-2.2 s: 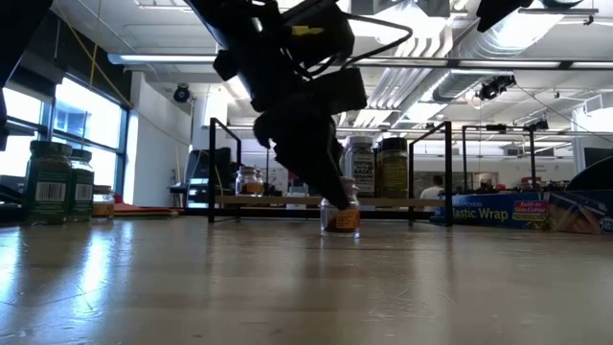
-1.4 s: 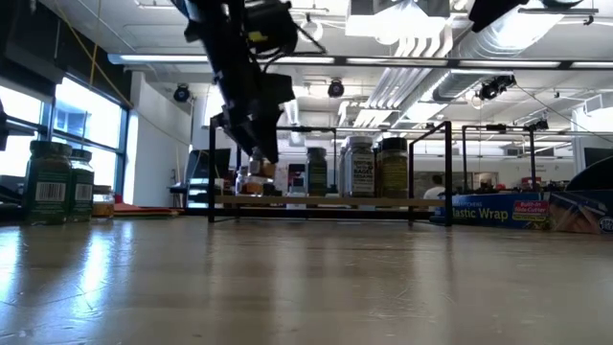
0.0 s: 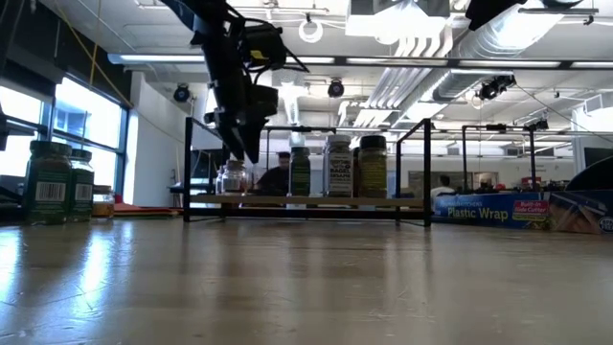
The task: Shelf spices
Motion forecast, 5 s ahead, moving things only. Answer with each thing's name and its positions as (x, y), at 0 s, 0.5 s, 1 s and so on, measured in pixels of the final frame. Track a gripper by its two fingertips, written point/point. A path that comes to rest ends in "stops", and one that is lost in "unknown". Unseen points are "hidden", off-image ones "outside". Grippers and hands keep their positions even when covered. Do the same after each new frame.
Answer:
small orange-label spice jar: (235, 178) (235, 178) (235, 178) (234, 178) (228, 179) (222, 179) stops
robot's left gripper: (244, 161)/(256, 163) (254, 151)/(251, 150) (244, 156)/(242, 156) (242, 156)/(240, 156) (232, 164)/(230, 164) (224, 163)/(223, 163) (224, 158)/(222, 158) (235, 102)/(236, 102) (135, 128)/(145, 126) (96, 132)/(114, 134) (99, 167)/(121, 170)

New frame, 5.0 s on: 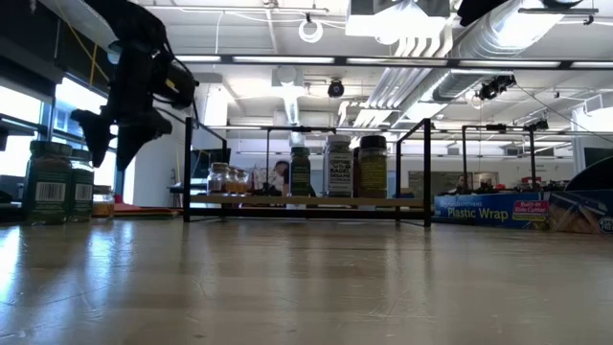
small orange-label spice jar: (102, 202) (103, 200) (111, 189) (166, 119) (231, 55) (247, 130) (232, 157) (222, 174) (222, 175) stops
robot's left gripper: (99, 167)/(121, 170) (92, 192)/(113, 197) (103, 193)/(116, 196) (150, 108)/(161, 109) (228, 56)/(233, 49) (252, 127)/(242, 125) (245, 158)/(237, 156) (230, 169)/(221, 169) (228, 170)/(219, 169) (229, 170)/(218, 169) (226, 166)/(215, 167)

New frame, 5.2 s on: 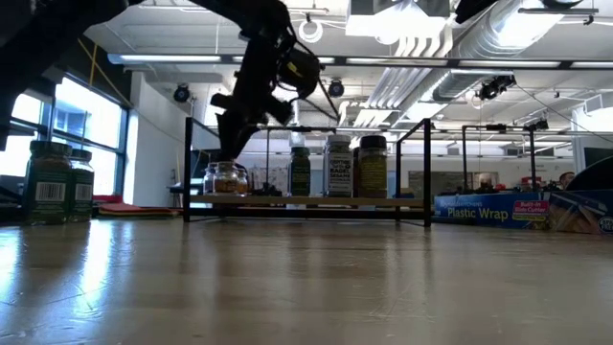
robot's left gripper: (233, 157)/(224, 158) (246, 134)/(253, 134) (242, 132)/(245, 131) (249, 129)/(249, 129) (234, 141)/(234, 141) (220, 149)/(220, 149) (216, 155)/(216, 155) (220, 163)/(220, 163) (225, 165)/(225, 165) (230, 166)/(230, 166) (233, 160)/(233, 160)

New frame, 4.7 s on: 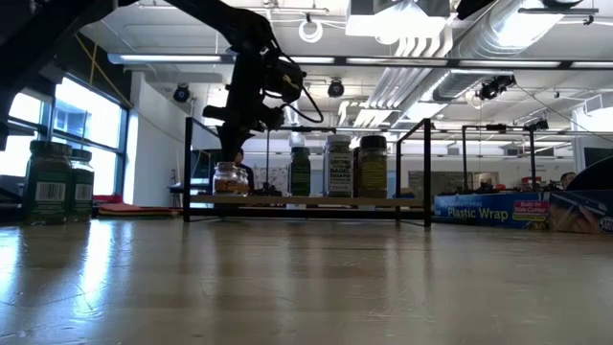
robot's left gripper: (229, 165)/(229, 165) (237, 149)/(237, 149) (234, 157)/(234, 157) (222, 161)/(222, 161) (211, 158)/(211, 158) (247, 119)/(247, 119) (263, 68)/(263, 68) (196, 56)/(200, 53) (30, 16)/outside outside outside
robot's right gripper: (458, 14)/(458, 19) (458, 14)/(458, 19) (458, 14)/(458, 19) (458, 14)/(458, 19) (458, 14)/(458, 19) (457, 14)/(458, 19) (455, 12)/(455, 17) outside/(442, 5) outside/(439, 1) outside outside

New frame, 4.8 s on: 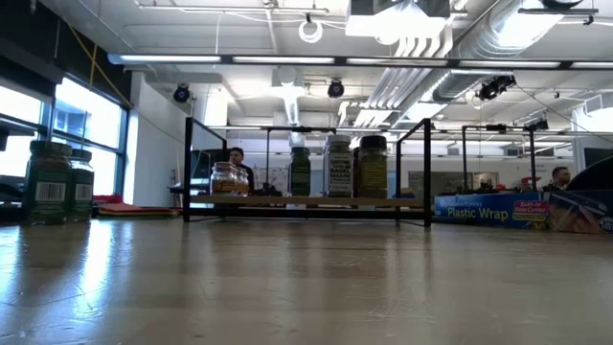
green spice bottle: hidden hidden hidden hidden hidden hidden hidden (47, 116) (184, 135) (222, 166) (238, 178)
robot's left gripper: outside outside outside outside outside outside outside (81, 92)/(59, 51) (176, 131)/(198, 113) (208, 163)/(239, 145) (234, 150)/(263, 126)

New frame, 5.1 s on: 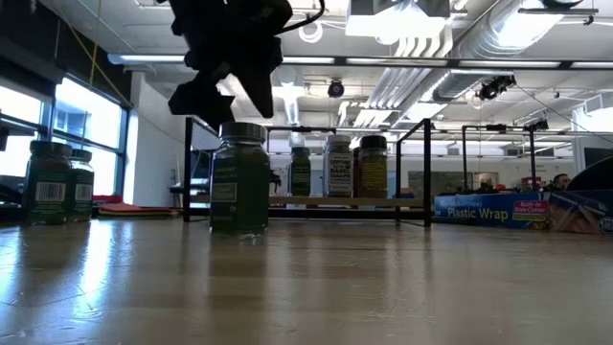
green spice bottle: (240, 180) (240, 180) (240, 180) (240, 180) (240, 180) (240, 180) (238, 180) (258, 147) (286, 114) (293, 148) (298, 164)
robot's left gripper: (239, 147)/(267, 120) (248, 88)/(256, 53) (124, 122)/(66, 91) (164, 125)/(123, 97) (186, 132)/(145, 116) (233, 154)/(205, 152) (266, 156)/(228, 158) (260, 137)/(244, 128) (292, 104)/(294, 99) (299, 141)/(303, 138) (303, 145)/(305, 147)
robot's right gripper: outside outside outside outside outside outside outside outside outside (412, 6)/(419, 19) (404, 22)/(416, 33)

